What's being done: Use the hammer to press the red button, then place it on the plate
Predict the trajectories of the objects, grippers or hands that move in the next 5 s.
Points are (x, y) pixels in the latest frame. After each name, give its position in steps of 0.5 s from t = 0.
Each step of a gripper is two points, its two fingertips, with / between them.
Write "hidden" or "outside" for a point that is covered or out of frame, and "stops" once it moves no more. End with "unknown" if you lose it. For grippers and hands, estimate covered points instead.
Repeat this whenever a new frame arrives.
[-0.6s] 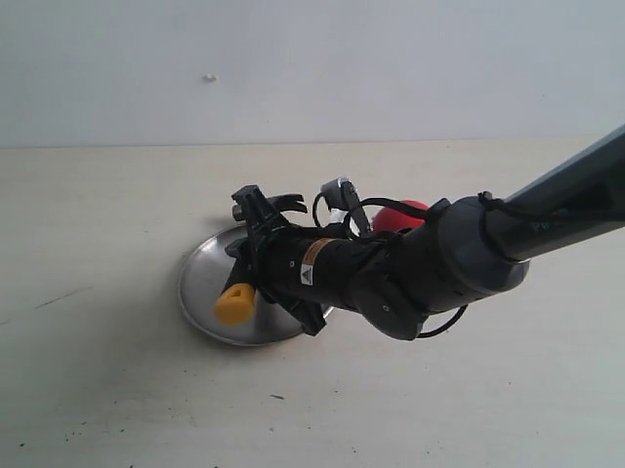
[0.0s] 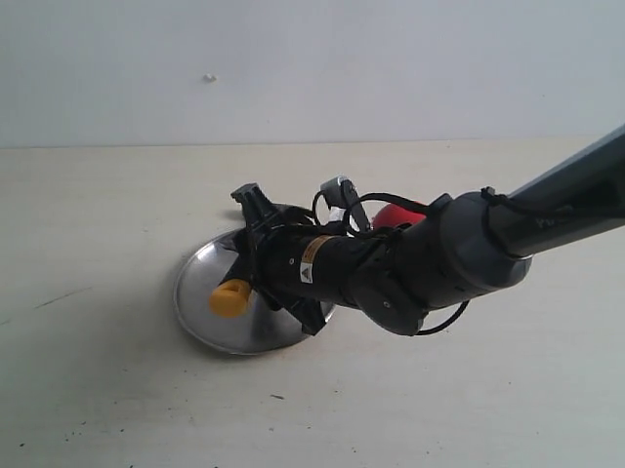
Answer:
black and yellow hammer: (256, 254) (262, 265) (268, 276) (274, 287) stops
black gripper: (234, 244)/(254, 265) (244, 244)/(275, 278) (255, 245)/(296, 291) (265, 246)/(317, 304) (364, 249)/(404, 316) (464, 253)/(490, 327) (549, 248)/(569, 338) (563, 227)/(610, 358) (530, 261)/(603, 413) (586, 247)/(623, 391) outside

